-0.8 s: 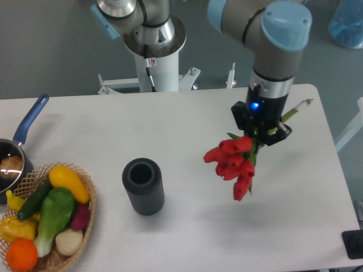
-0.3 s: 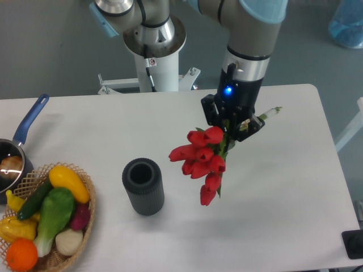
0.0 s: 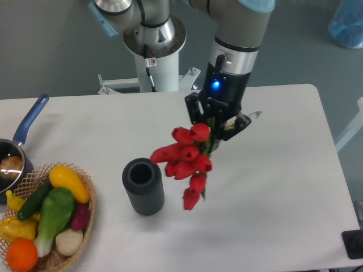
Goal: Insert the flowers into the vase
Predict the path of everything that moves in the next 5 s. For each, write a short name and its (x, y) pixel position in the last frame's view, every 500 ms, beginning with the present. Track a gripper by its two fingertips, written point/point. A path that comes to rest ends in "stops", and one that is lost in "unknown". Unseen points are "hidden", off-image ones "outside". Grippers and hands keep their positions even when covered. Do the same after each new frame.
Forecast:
red tulip bouquet: (190, 159) (142, 149) (121, 126) (129, 118) (132, 130) (129, 132) (126, 134) (126, 140) (127, 146) (128, 153) (130, 158)
gripper: (210, 146)/(210, 146) (157, 150)/(157, 150) (125, 138)/(125, 138) (133, 130)/(133, 130) (136, 141)/(136, 141) (130, 144)/(130, 144) (127, 143)/(127, 143) (128, 149)/(128, 149) (129, 152)/(129, 152) (130, 160)/(130, 160) (132, 168)/(132, 168)

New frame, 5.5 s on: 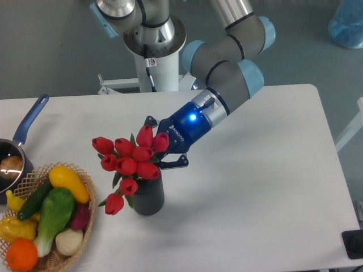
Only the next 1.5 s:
red tulip bouquet: (132, 164) (137, 170) (139, 172) (139, 173)
gripper: (135, 171)/(133, 168) (161, 180)/(135, 150) (178, 177)/(151, 151) (222, 164)/(189, 143)

